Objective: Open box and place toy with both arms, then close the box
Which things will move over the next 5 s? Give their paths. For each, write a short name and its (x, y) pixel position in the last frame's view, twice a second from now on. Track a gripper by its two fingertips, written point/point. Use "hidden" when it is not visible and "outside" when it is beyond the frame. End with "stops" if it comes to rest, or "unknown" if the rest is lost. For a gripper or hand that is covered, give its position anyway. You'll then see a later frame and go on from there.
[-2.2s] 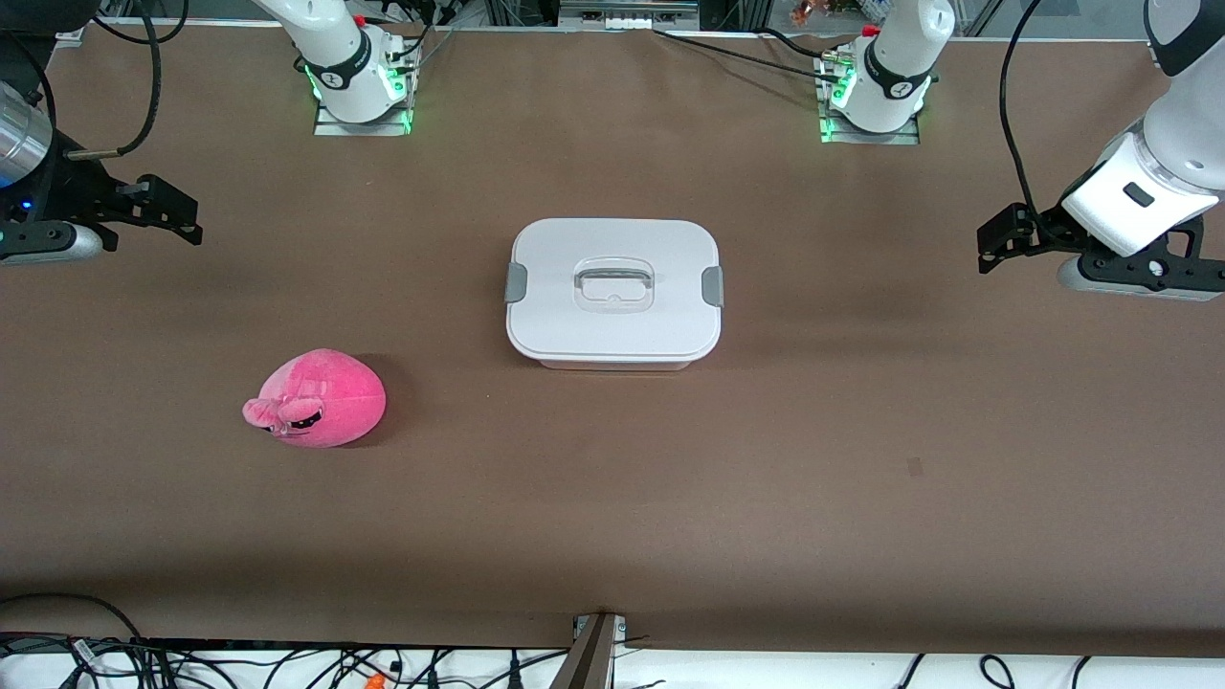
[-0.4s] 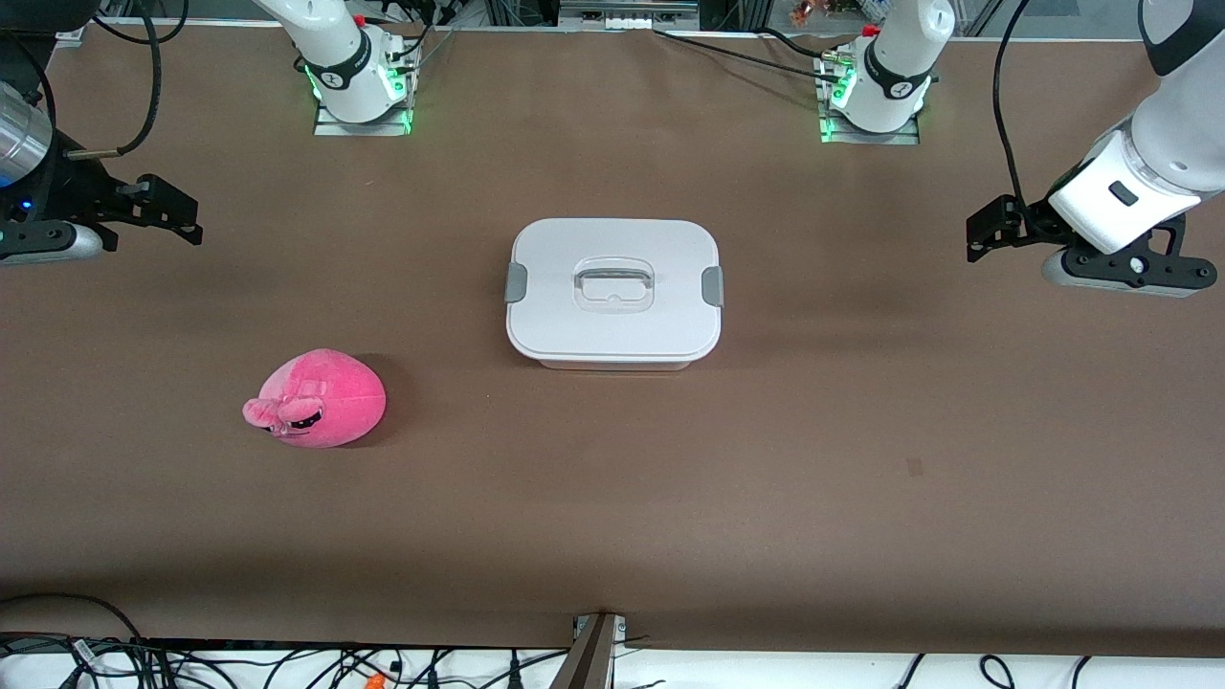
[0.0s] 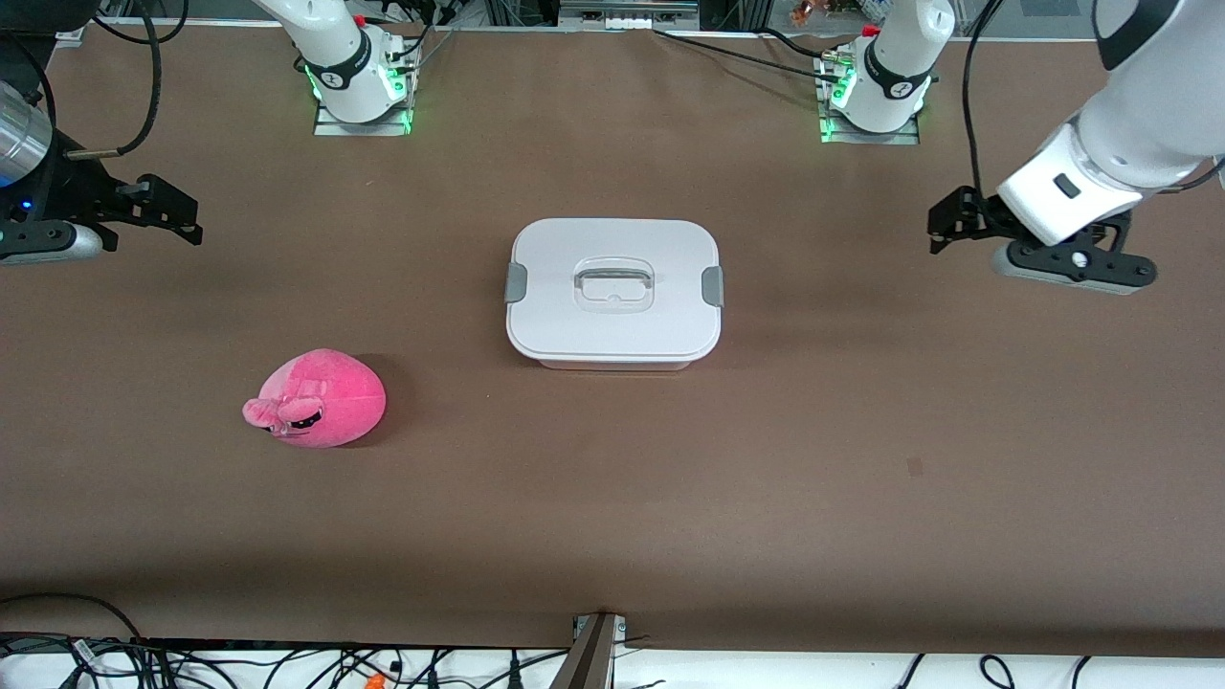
white box lid with grey latches: (614, 289) (614, 289) (614, 289) (614, 289) (614, 289) (614, 289) (614, 289) (616, 287) (646, 272) (747, 244) (836, 244)
pink plush toy: (318, 398) (318, 398) (318, 398) (318, 398) (318, 398) (318, 398) (318, 398) (318, 398) (319, 398) (332, 383) (399, 348)
robot's left gripper: (935, 246)/(1012, 259) (865, 230)/(934, 259) (742, 201)/(785, 252) (682, 248)/(702, 305) (648, 256)/(658, 312) (630, 259)/(638, 307) (626, 262)/(629, 291) (628, 277)/(628, 281) (650, 264)/(650, 268) (757, 234)/(758, 239) (928, 267)/(929, 272)
robot's right gripper: (118, 243)/(195, 238) (115, 243)/(193, 238) (112, 243)/(191, 238) (111, 247)/(189, 243) (131, 289)/(206, 285) (179, 323)/(247, 317) (251, 366)/(309, 359) (273, 390)/(327, 383) (295, 391)/(313, 388) (307, 380)/(311, 379) (347, 339)/(351, 335)

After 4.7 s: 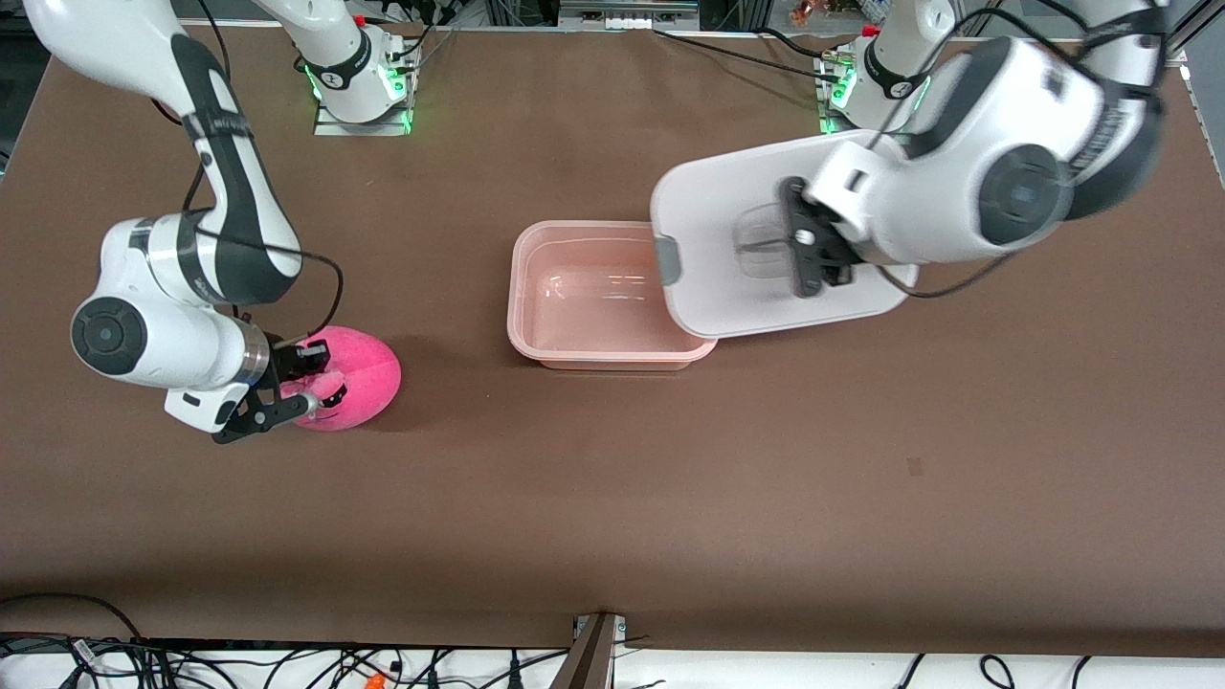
white box lid with grey latches: (783, 235) (859, 248) (935, 260) (961, 267) (968, 272) (967, 272) (967, 272) (964, 273) (900, 276) (817, 281) (733, 296)
pink plush toy: (337, 377) (426, 335) (515, 293) (556, 287) (581, 304) (608, 307) stops
robot's left gripper: (803, 236)/(804, 241) (972, 274)/(972, 279) (996, 272)/(997, 277) (984, 271)/(984, 276) (991, 275)/(991, 280) (990, 275)/(991, 281) (989, 276)/(989, 282) (989, 277)/(989, 282) (939, 269)/(939, 275) (835, 278)/(834, 283) (747, 289)/(746, 294)
robot's right gripper: (313, 371)/(317, 369) (377, 330)/(381, 326) (519, 261)/(521, 256) (556, 262)/(557, 257) (580, 300)/(581, 296) (615, 325)/(628, 292) (586, 325)/(613, 281) (367, 347)/(432, 307) (202, 272)/(281, 253) (129, 219)/(205, 220) (116, 224)/(192, 229)

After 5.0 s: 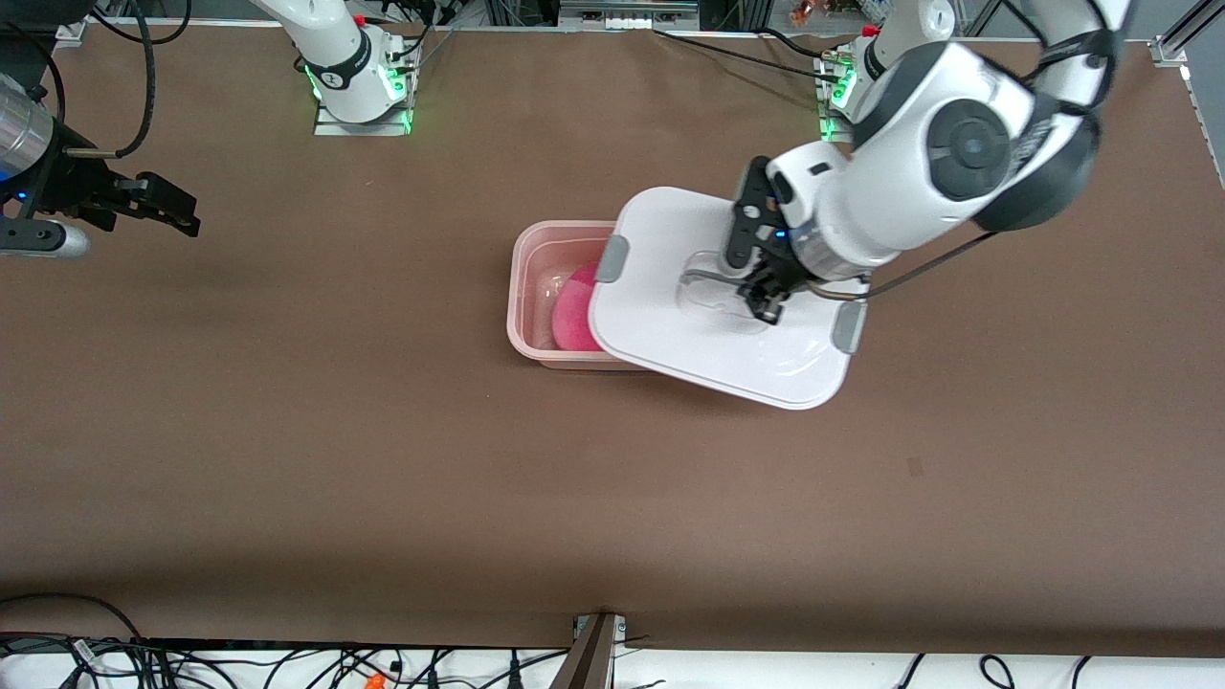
white box lid with grey latches: (729, 297) (635, 297) (610, 289) (609, 285) (616, 289) stops
robot's left gripper: (741, 290)/(740, 294) (651, 289)/(650, 293) (619, 276)/(618, 280) (623, 276)/(622, 280) (631, 280)/(631, 284) (631, 279)/(631, 282) (630, 277)/(630, 281) (630, 278)/(630, 282) (631, 280)/(631, 284) (635, 281)/(635, 284) (641, 283)/(641, 286)

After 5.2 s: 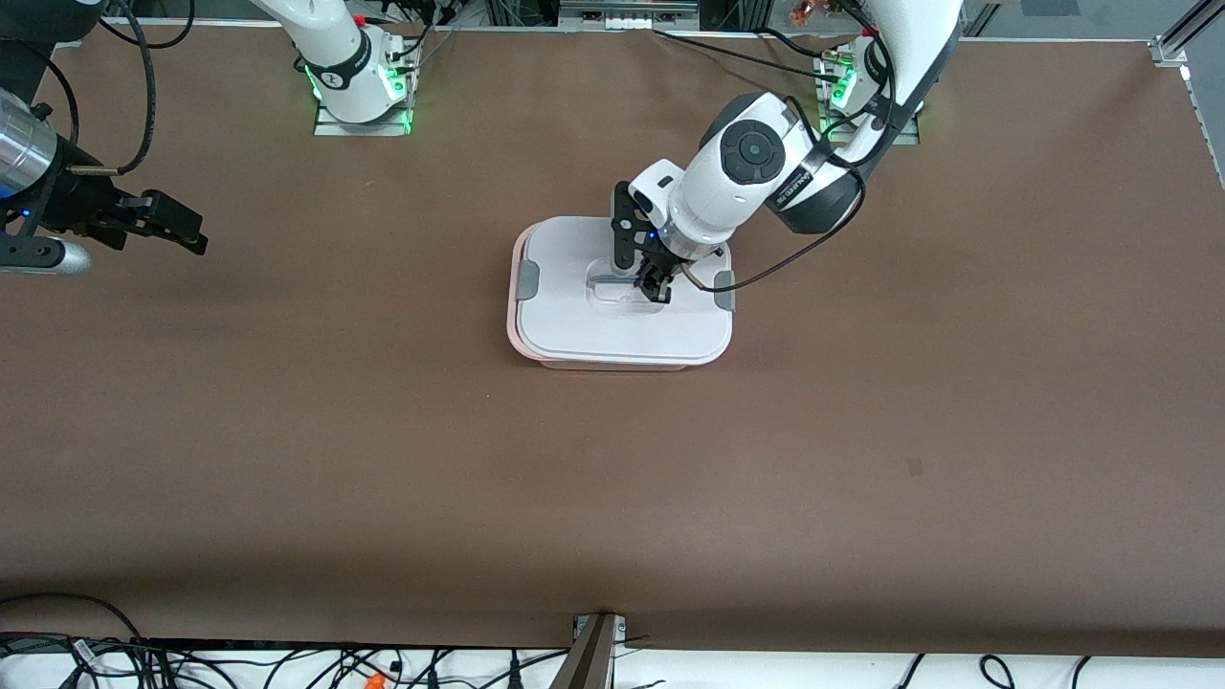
robot's left gripper: (641, 282)/(641, 286) (638, 280)/(638, 284) (635, 279)/(635, 283) (631, 277)/(631, 281) (628, 278)/(628, 282) (630, 280)/(630, 284) (633, 278)/(633, 291) (656, 252)/(659, 302) (758, 239)/(774, 299) (864, 246)/(893, 311) (953, 263)/(999, 323)

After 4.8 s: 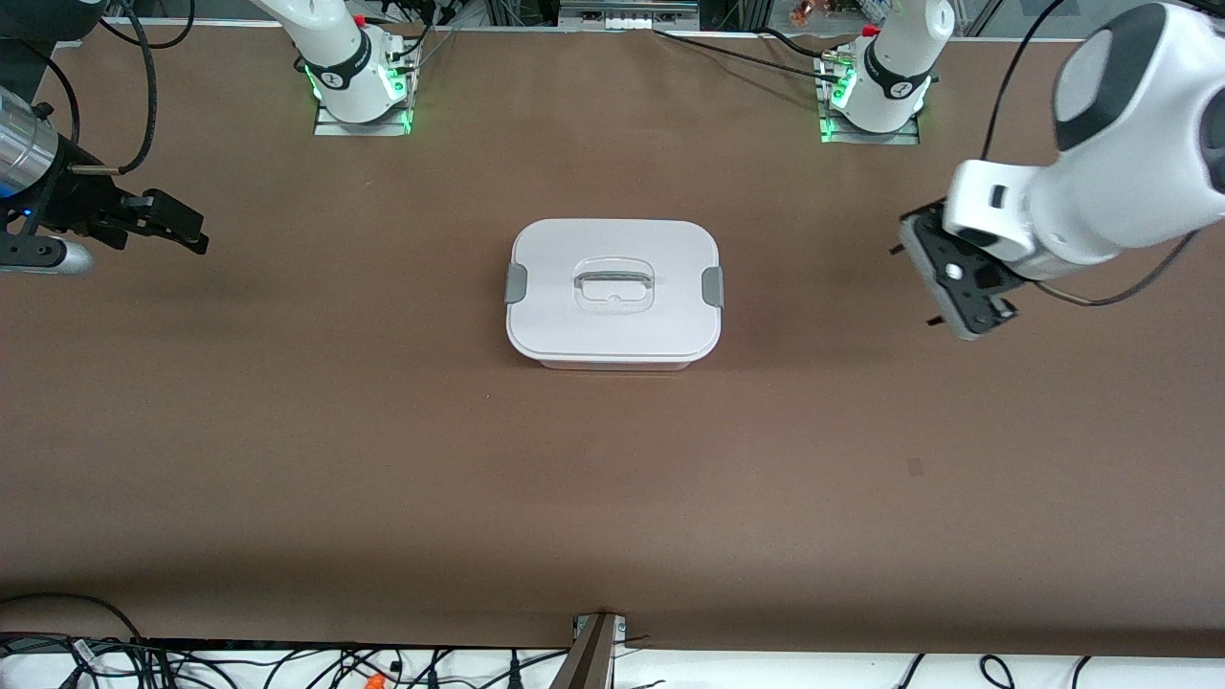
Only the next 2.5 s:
robot's left gripper: (897, 253)/(932, 317) (1005, 255)/(1071, 300) (1024, 281)/(1091, 301) (995, 269)/(1069, 281) (1004, 256)/(1078, 258) (1000, 259)/(1072, 260)

